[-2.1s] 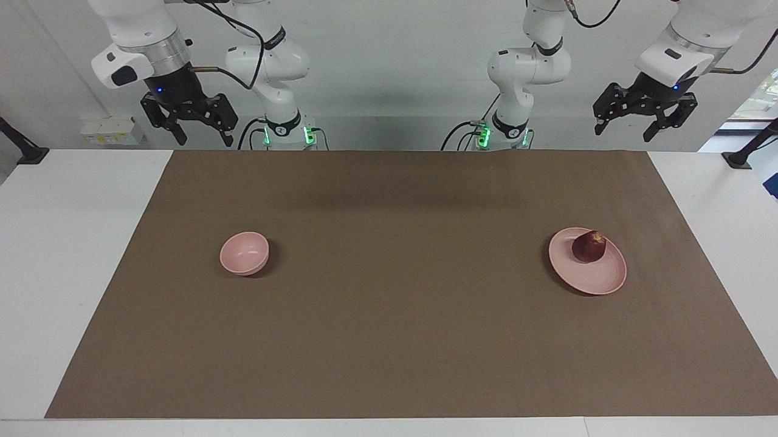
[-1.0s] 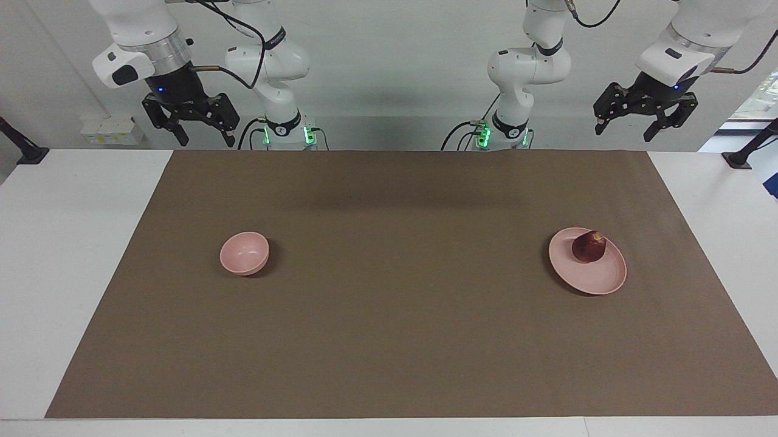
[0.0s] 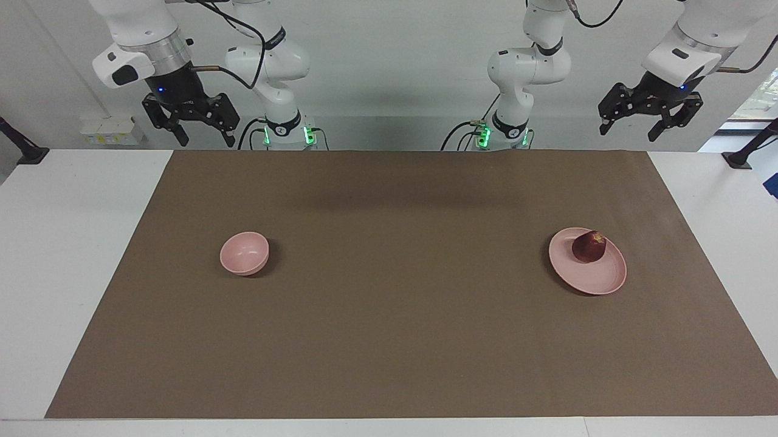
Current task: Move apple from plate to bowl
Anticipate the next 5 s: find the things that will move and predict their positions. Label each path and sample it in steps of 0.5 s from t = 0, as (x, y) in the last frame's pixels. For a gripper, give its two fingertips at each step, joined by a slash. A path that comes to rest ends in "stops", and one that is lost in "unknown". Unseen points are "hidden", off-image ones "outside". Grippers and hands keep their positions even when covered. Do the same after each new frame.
robot's left gripper: (605, 132)/(650, 137) (605, 132)/(650, 137) (605, 132)/(650, 137) (605, 132)/(650, 137) (605, 132)/(650, 137) (605, 132)/(650, 137) (605, 132)/(650, 137) (604, 133)/(649, 138) (605, 176)/(646, 179) (598, 228)/(634, 228) (584, 247)/(617, 247)
robot's right gripper: (187, 143)/(230, 144) (187, 143)/(230, 144) (187, 143)/(230, 144) (187, 143)/(230, 144) (187, 143)/(230, 144) (187, 143)/(230, 144) (187, 143)/(230, 144) (187, 143)/(230, 144) (189, 141)/(232, 142) (211, 168)/(254, 167) (277, 221)/(315, 220)

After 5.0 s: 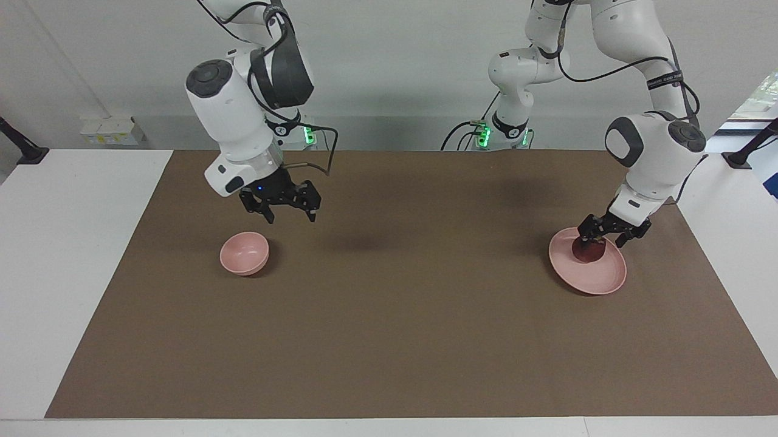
dark red apple: (588, 246) (588, 246) (589, 247) (565, 248) (506, 245) (457, 237) (425, 224) (416, 218) (412, 215) (406, 216) (394, 220)
robot's left gripper: (584, 246)/(617, 246) (577, 251)/(609, 251) (578, 251)/(601, 251) (571, 250)/(595, 252) (488, 246)/(511, 251) (447, 236)/(468, 243) (413, 220)/(434, 231) (402, 213)/(423, 225) (398, 210)/(419, 223) (394, 205)/(424, 222) (398, 207)/(427, 224)
robot's right gripper: (273, 220)/(311, 218) (312, 224)/(348, 225) (340, 227)/(371, 230) (378, 221)/(399, 229) (410, 208)/(418, 226) (400, 215)/(404, 240) (408, 220)/(415, 246) (407, 212)/(416, 237) (404, 211)/(413, 232) (398, 215)/(406, 233) (384, 218)/(394, 235)

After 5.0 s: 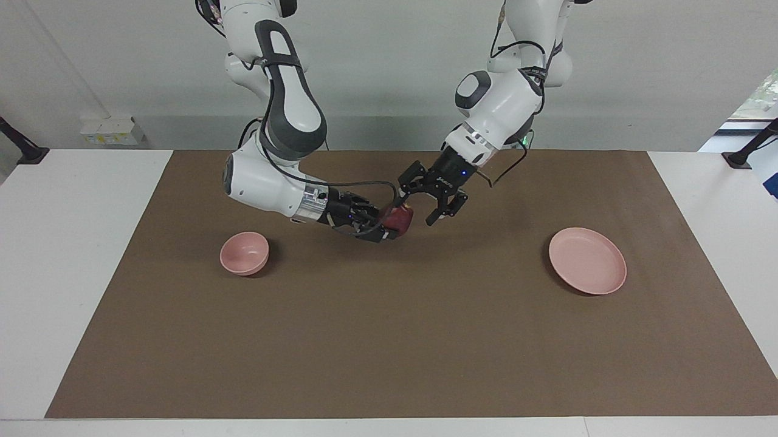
dark red apple: (396, 220) (356, 231) (271, 239) (243, 246) (244, 250) (248, 253) stops
robot's left gripper: (397, 207)/(426, 223) (402, 209)/(430, 225) (449, 226)/(480, 237) (485, 229)/(516, 235) (512, 218)/(546, 224) (552, 198)/(589, 203) (584, 163)/(628, 165) (594, 139)/(639, 140) (600, 132)/(645, 133) stops
robot's right gripper: (386, 218)/(395, 234) (341, 235)/(355, 247) (258, 245)/(279, 251) (228, 249)/(251, 253) (230, 254)/(252, 258) (223, 255)/(254, 259) (190, 237)/(228, 241) (160, 147)/(205, 152) (161, 130)/(204, 135) (168, 128)/(210, 134) (170, 129)/(212, 134)

